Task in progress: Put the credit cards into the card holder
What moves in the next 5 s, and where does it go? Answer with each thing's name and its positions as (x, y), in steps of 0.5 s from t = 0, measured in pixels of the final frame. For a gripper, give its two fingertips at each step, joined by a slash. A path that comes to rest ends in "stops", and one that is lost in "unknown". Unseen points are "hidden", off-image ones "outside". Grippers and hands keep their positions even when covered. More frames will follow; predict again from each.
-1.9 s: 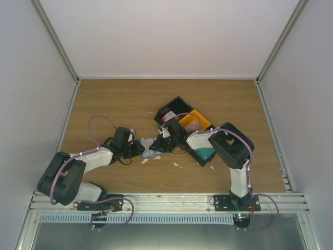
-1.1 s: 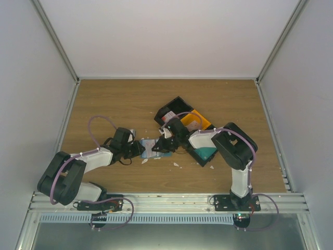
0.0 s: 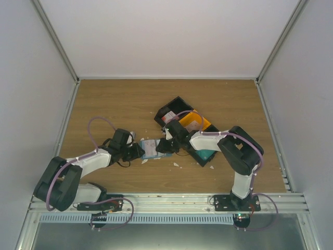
white patterned card: (150, 147) (150, 147) (149, 147) (149, 146) (151, 145) (156, 146) (162, 146) hidden hidden hidden hidden
robot's left gripper: (141, 153)/(144, 152) (143, 153)/(146, 152) (142, 152)/(146, 150) (144, 151)/(147, 150) (149, 149)/(153, 147) (154, 146)/(160, 144) (161, 148)/(169, 146) (161, 143)/(169, 142) (165, 143)/(172, 143) (177, 153)/(184, 154) (186, 152)/(190, 152)
robot's right gripper: (156, 150)/(159, 150) (156, 150)/(158, 150) (155, 150)/(156, 150) (154, 150)/(156, 150) (156, 146)/(159, 145) (169, 135)/(175, 135) (182, 133)/(190, 134) (202, 138)/(206, 138) (200, 148)/(207, 148) (197, 148)/(205, 147) (195, 148)/(201, 146)

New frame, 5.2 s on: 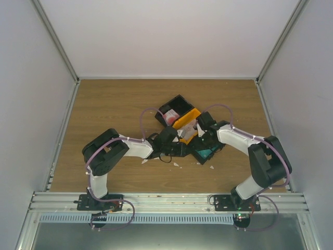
black and orange card bins: (189, 129) (190, 129) (190, 127) (190, 126) (190, 125) (191, 124) (191, 123) (191, 121) stops
teal credit card: (205, 148) (205, 148) (206, 146) (206, 145) (206, 144) (207, 143) (207, 141) (207, 139) stops
robot's left gripper: (187, 152)/(191, 152) (188, 152)/(192, 152) (188, 150)/(192, 150) (188, 148)/(192, 148) (189, 148)/(193, 148) (189, 146)/(192, 146) (185, 143)/(188, 143) (179, 136)/(183, 135) (180, 136)/(184, 135) (184, 141)/(188, 140) (186, 139)/(190, 138)
robot's right gripper: (195, 148)/(201, 147) (195, 148)/(201, 147) (196, 146)/(205, 144) (195, 145)/(204, 143) (195, 144)/(199, 143) (197, 140)/(203, 138) (201, 138)/(206, 135) (194, 137)/(200, 133) (198, 135)/(206, 130) (197, 137)/(204, 133) (196, 139)/(202, 135)

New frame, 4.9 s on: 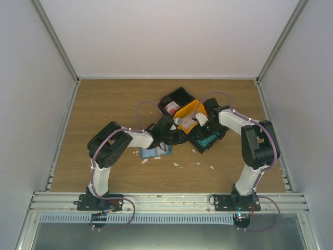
teal credit card: (207, 138) (206, 138) (206, 138) (205, 138) (205, 138) (203, 137) (200, 132) (199, 125) (199, 123) (197, 123) (196, 123)
robot's left gripper: (186, 139)/(190, 138) (186, 139)/(190, 138) (186, 139)/(190, 138) (186, 139)/(190, 139) (186, 139)/(190, 139) (186, 139)/(190, 138) (185, 134)/(192, 133) (190, 127)/(199, 126) (198, 122)/(201, 122) (198, 121)/(198, 121) (196, 121)/(196, 121)
robot's right gripper: (196, 139)/(202, 135) (195, 137)/(199, 135) (194, 141)/(198, 139) (196, 138)/(197, 138) (195, 138)/(198, 137) (196, 138)/(197, 137) (201, 129)/(202, 129) (203, 118)/(203, 118) (201, 121)/(201, 121) (202, 118)/(202, 119) (202, 118)/(203, 118)

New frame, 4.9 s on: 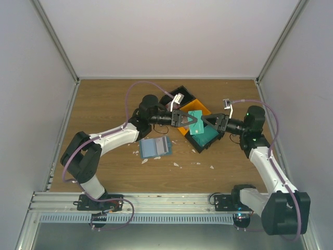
teal credit card: (196, 122) (195, 127) (194, 129) (193, 128) (190, 126) (184, 125) (170, 131) (144, 141) (137, 146) (138, 149) (138, 150)
teal credit card: hidden hidden (194, 129) (193, 127) (196, 121) (205, 111) (198, 126) (174, 139) (160, 139) (158, 143) (157, 147)
robot's left gripper: (196, 121)/(197, 121) (196, 126)/(196, 126) (195, 128)/(195, 128) (194, 125)/(194, 125) (193, 120)/(193, 120) (186, 121)/(186, 120) (171, 127)/(171, 126) (144, 137)/(144, 137) (137, 143)/(137, 142) (137, 146)/(137, 146) (137, 148)/(137, 148)
robot's right gripper: (202, 118)/(203, 118) (202, 115)/(204, 115) (201, 118)/(202, 118) (196, 120)/(197, 120) (197, 115)/(197, 115) (209, 106)/(209, 106) (200, 120)/(200, 120) (174, 134)/(174, 134) (160, 133)/(161, 133) (158, 136)/(159, 136) (157, 141)/(157, 141)

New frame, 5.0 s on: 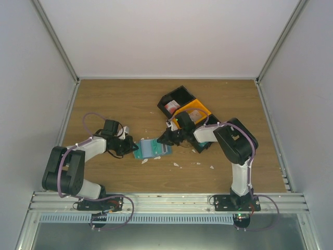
teal credit card: (138, 150) (139, 150) (139, 151) (139, 152) (139, 153) (138, 149) (137, 145) (136, 132) (147, 128) (156, 129) (159, 126)
teal credit card: (157, 147) (159, 147) (153, 149) (153, 150) (153, 150) (151, 150) (149, 150) stops
robot's left gripper: (137, 148)/(137, 148) (137, 148)/(138, 148) (138, 148)/(138, 148) (138, 149)/(138, 149) (138, 152)/(139, 151) (139, 152)/(139, 152) (138, 151)/(138, 151) (136, 128)/(136, 128) (149, 123)/(149, 123) (156, 123)/(157, 124) (154, 125)/(154, 126)
robot's right gripper: (158, 141)/(158, 142) (160, 142)/(160, 142) (153, 143)/(154, 144) (149, 141)/(156, 144) (151, 146)/(159, 148) (148, 148)/(154, 150) (148, 148)/(156, 149) (155, 134)/(163, 134) (155, 137)/(158, 132) (157, 134)/(157, 134) (161, 131)/(161, 131)

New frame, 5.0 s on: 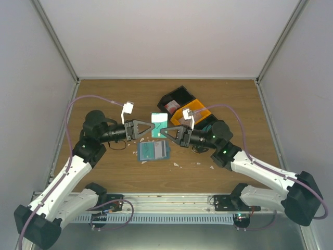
teal credit card: (159, 126) (156, 129) (151, 135) (150, 141) (149, 146) (150, 150) (151, 150) (152, 151) (154, 151) (158, 151) (158, 152)
robot's left gripper: (154, 126)/(154, 126) (152, 128)/(152, 128) (146, 140)/(147, 140) (146, 148)/(147, 147) (148, 145)/(148, 145) (149, 150)/(149, 150) (149, 151)/(150, 151) (150, 152)/(150, 152) (151, 151)/(151, 151) (155, 153)/(156, 153) (152, 154)/(156, 152)
robot's right gripper: (161, 131)/(161, 130) (160, 130)/(163, 128) (164, 140)/(174, 138) (164, 150)/(174, 148) (165, 151)/(173, 150) (166, 151)/(173, 150) (166, 151)/(172, 150) stops

